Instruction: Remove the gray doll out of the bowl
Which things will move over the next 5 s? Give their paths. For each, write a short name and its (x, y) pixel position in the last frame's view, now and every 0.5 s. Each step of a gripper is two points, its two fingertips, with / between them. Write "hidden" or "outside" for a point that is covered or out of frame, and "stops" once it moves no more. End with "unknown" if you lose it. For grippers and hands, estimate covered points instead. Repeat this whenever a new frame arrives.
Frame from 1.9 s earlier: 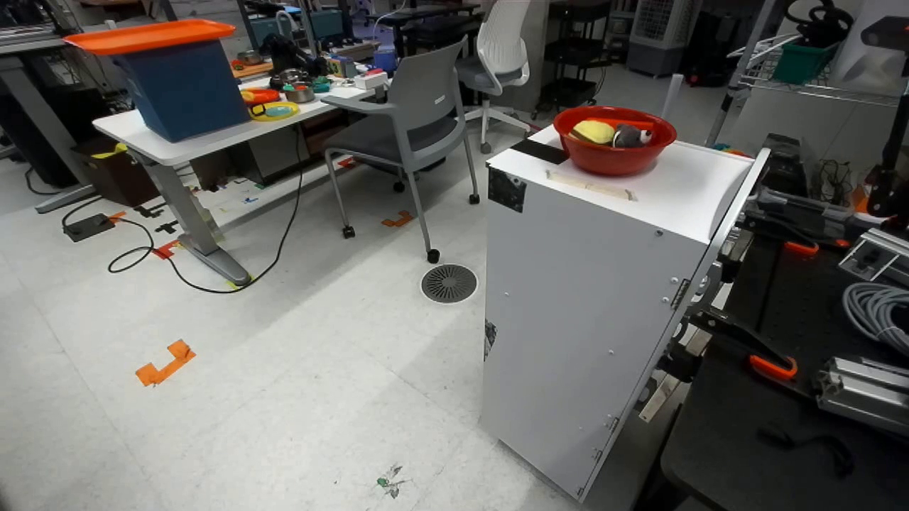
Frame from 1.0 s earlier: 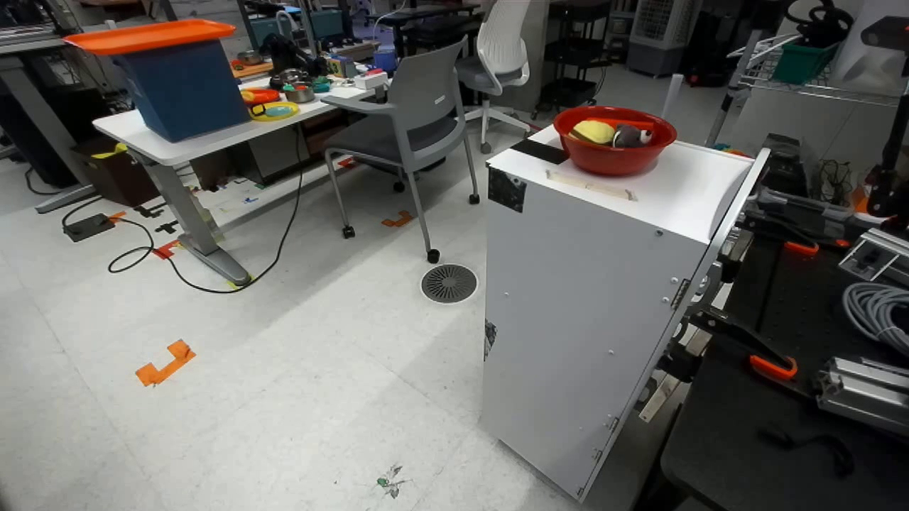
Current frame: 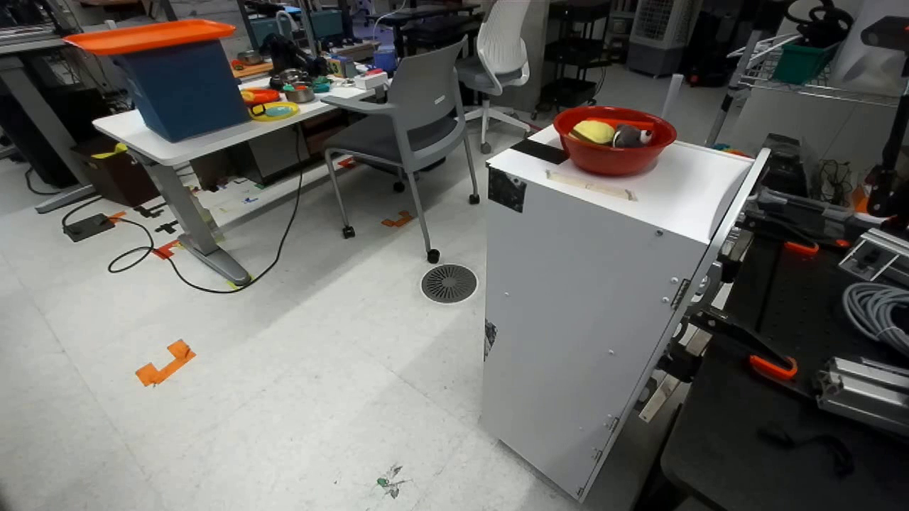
black robot gripper: outside outside outside outside outside outside outside outside (684, 102)/(695, 78) (669, 123)/(681, 96) (642, 143)/(657, 116)

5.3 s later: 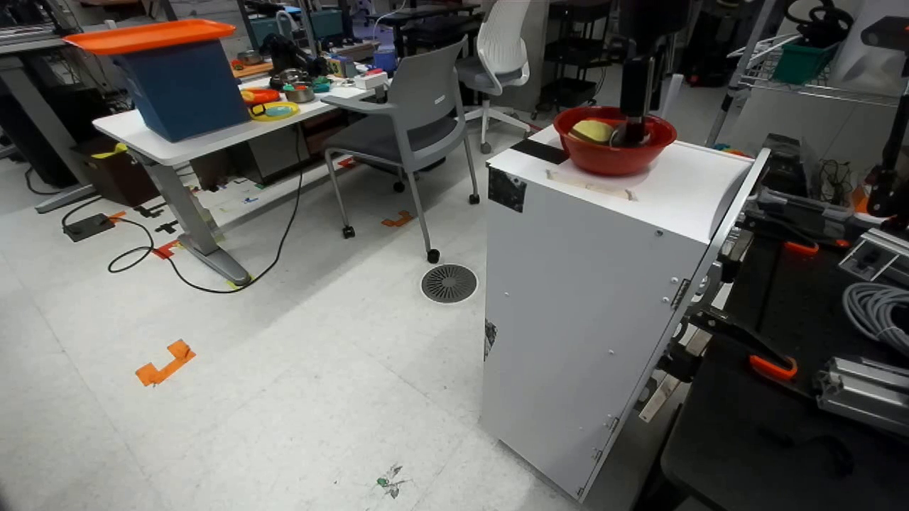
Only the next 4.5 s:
gray plush doll: (629, 138) (630, 135) (631, 132) (631, 130) (628, 117) (634, 79) (647, 76) (660, 79) (679, 81) (711, 72)
black robot gripper: (629, 149)/(645, 122) (630, 145)/(642, 124) (630, 141)/(638, 125) (631, 135)/(636, 125) (632, 116)/(636, 109) (643, 73)/(647, 66) (656, 69)/(660, 62) (670, 73)/(674, 66) (690, 75)/(693, 68) (719, 64)/(722, 58)

